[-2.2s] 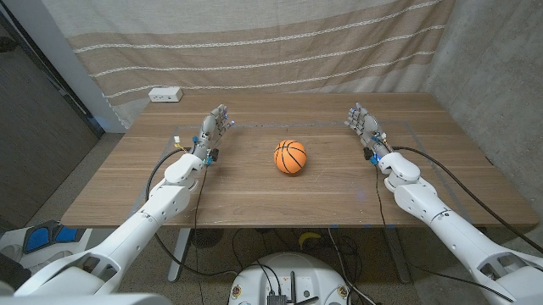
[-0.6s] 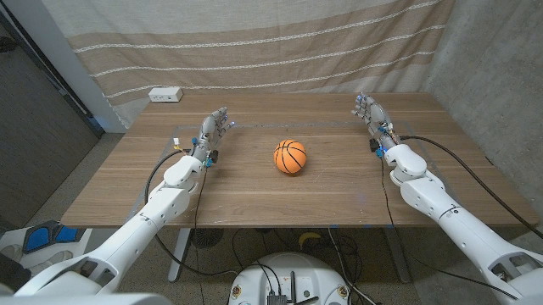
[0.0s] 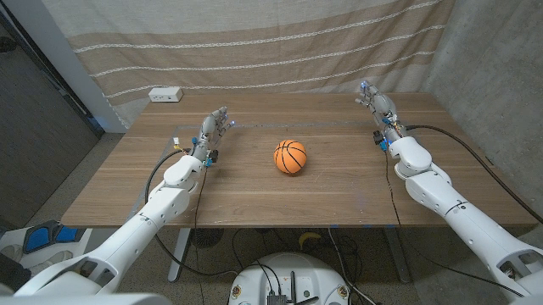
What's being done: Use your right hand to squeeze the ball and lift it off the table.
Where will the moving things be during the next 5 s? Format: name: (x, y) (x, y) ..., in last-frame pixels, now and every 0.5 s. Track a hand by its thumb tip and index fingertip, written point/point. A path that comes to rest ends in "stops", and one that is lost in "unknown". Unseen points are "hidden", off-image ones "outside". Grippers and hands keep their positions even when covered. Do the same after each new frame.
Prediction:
right robot hand: (365, 81)/(361, 84) (364, 76)/(361, 75) (362, 71)/(360, 67) (357, 67)/(355, 63) (350, 64)/(351, 59) (343, 63)/(345, 57) (334, 67)/(336, 59) (325, 71)/(327, 62) (316, 79)/(318, 69) (308, 89)/(310, 77) (301, 97)/(303, 84)

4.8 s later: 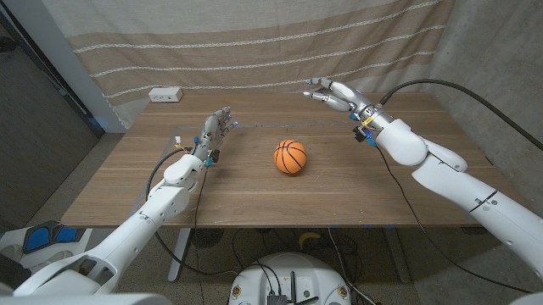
right robot hand: (304, 93)/(305, 81) (297, 102)/(300, 88) (291, 110)/(293, 94) (285, 118)/(288, 99) (281, 125)/(285, 104) (279, 131)/(282, 107) (277, 139)/(278, 113) (274, 145)/(275, 119) (272, 150)/(273, 125) (273, 155)/(273, 129) (276, 159)/(274, 134)

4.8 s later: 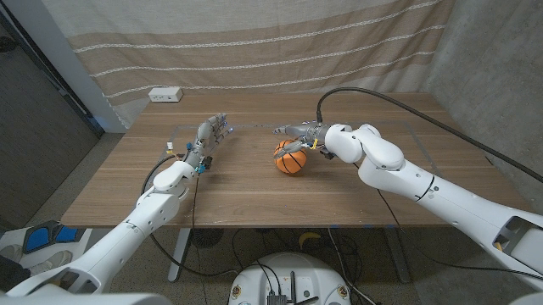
small orange basketball: (290, 157) (291, 158) (291, 159) (292, 160) (294, 163) (295, 164) (297, 164) (299, 152) (299, 142) (296, 134) (293, 126)
right robot hand: (274, 158)/(273, 131) (278, 160)/(274, 137) (281, 163)/(276, 143) (284, 166)/(277, 149) (287, 169)/(280, 152) (288, 170)/(281, 152) (289, 169)/(283, 151) (291, 158)/(284, 140) (290, 150)/(283, 131) (288, 140)/(282, 122) (285, 131)/(281, 112)

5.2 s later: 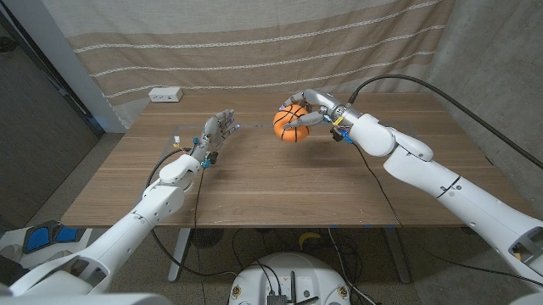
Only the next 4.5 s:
small orange basketball: (292, 123) (300, 116) (308, 109) (316, 105) (323, 103) (331, 102) (338, 103) (343, 104) (347, 105) (350, 106)
right robot hand: (284, 127)/(280, 108) (293, 118)/(291, 100) (302, 109)/(302, 91) (311, 103)/(312, 86) (319, 100)/(322, 83) (328, 97)/(332, 83) (336, 97)/(342, 85) (342, 97)/(348, 87) (348, 98)/(353, 89) (353, 99)/(359, 91)

